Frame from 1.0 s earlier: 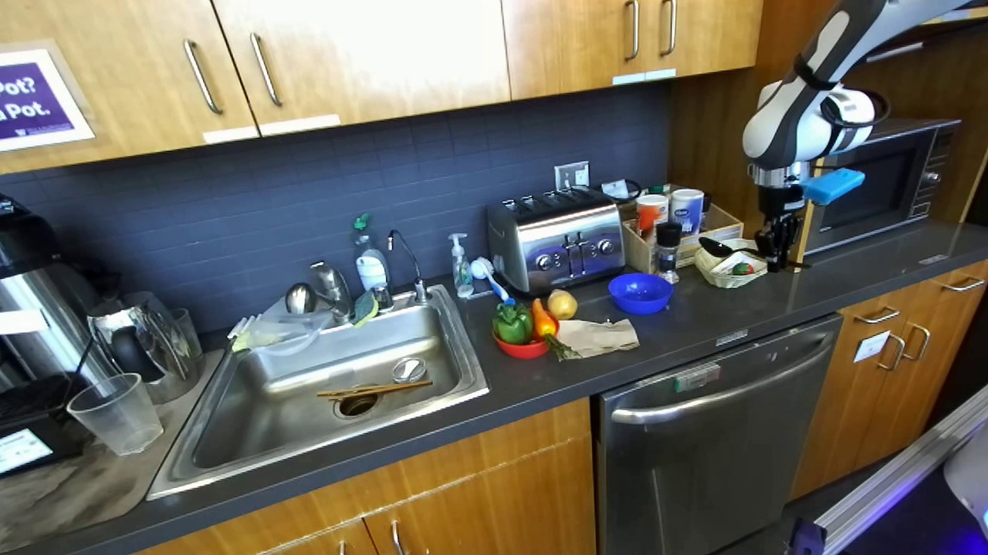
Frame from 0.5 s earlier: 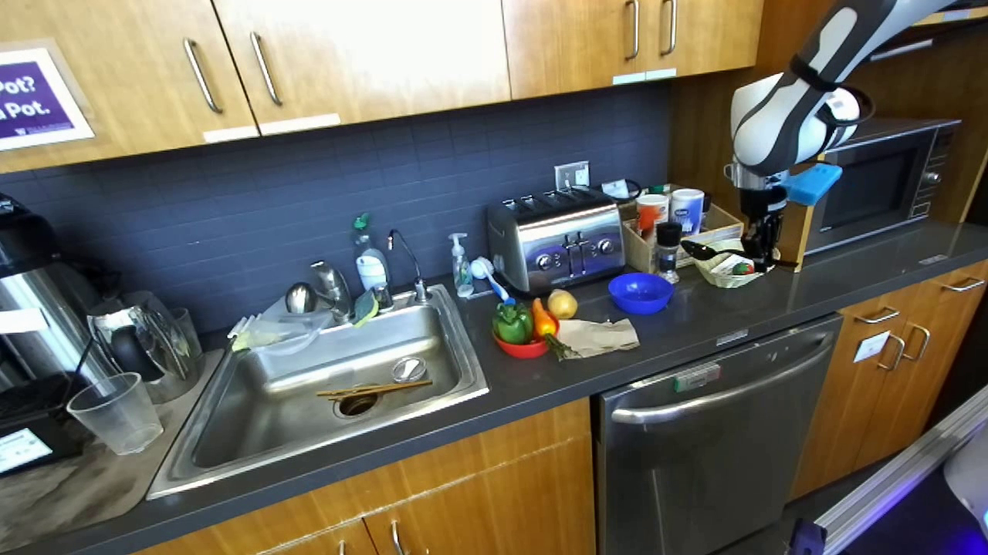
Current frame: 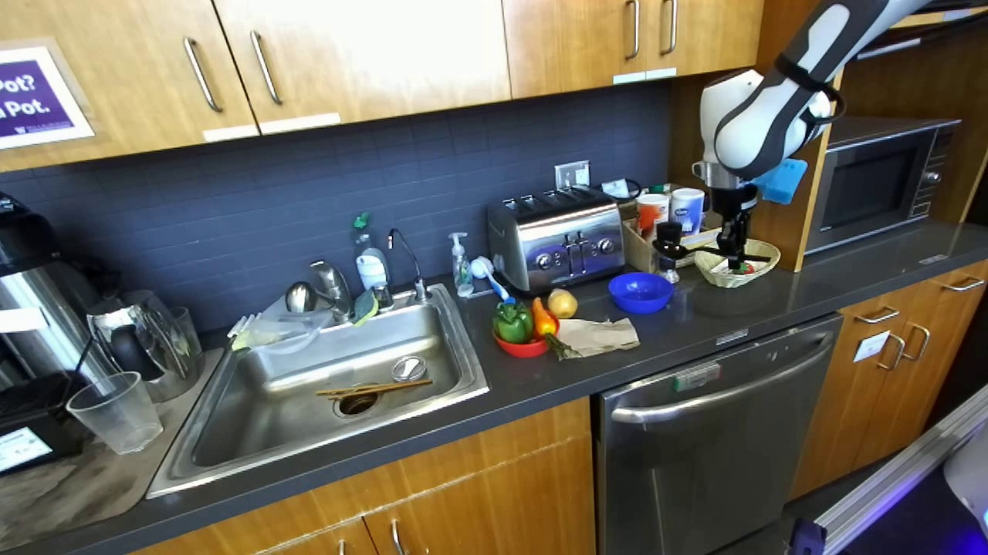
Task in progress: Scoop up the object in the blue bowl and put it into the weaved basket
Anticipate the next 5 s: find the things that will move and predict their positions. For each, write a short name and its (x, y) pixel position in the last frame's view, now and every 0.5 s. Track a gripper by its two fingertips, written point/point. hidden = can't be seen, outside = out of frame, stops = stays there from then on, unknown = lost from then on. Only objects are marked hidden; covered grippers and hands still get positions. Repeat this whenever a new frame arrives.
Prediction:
black serving spoon: (704, 251) (696, 261) (688, 272) (678, 280) (676, 285) (675, 287) (665, 290) stops
gripper: (738, 262)/(735, 268) (723, 264)/(720, 270) (719, 276)/(717, 282) (713, 284)/(711, 290) (712, 288)/(710, 294) (712, 287)/(711, 294) (711, 278)/(707, 295) (713, 268)/(707, 290) (725, 264)/(717, 286) (735, 268)/(724, 289) (744, 270)/(732, 290)

